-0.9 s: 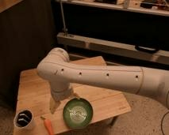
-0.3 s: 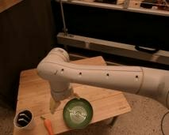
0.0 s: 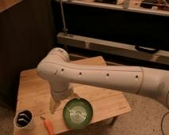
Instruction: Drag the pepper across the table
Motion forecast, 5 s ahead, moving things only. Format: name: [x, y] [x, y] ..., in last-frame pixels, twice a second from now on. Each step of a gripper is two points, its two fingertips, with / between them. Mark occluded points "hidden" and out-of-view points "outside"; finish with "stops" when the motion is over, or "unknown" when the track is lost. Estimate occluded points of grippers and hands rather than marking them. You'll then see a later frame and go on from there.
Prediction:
orange pepper: [48, 126] [48, 126] [48, 126] [48, 126] [48, 126] [48, 126] [48, 126] [48, 126] [46, 129] [47, 130] [51, 122]
robot's right gripper: [76, 99]/[54, 113] [76, 99]/[54, 113] [76, 99]/[54, 113] [70, 100]/[48, 114] [62, 106]/[42, 121] [59, 113]/[39, 129] [57, 116]/[37, 131] [52, 121]/[35, 133] [46, 128]/[41, 132] [45, 129]/[43, 130] [48, 120]/[46, 121]

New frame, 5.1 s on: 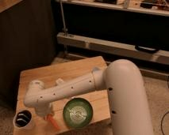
orange pepper: [52, 121] [52, 121] [52, 120] [51, 118] [50, 116] [49, 110] [48, 106] [47, 103] [45, 100] [44, 97] [43, 94]
robot's right gripper: [49, 117]/[47, 118] [49, 116]/[47, 118] [48, 115]/[46, 116] [46, 114]/[44, 115] [46, 111]/[44, 112] [45, 106]/[43, 107] [45, 102]/[43, 103] [43, 99]/[41, 100] [41, 96]/[40, 98] [40, 94]/[39, 95] [40, 91]/[38, 92]

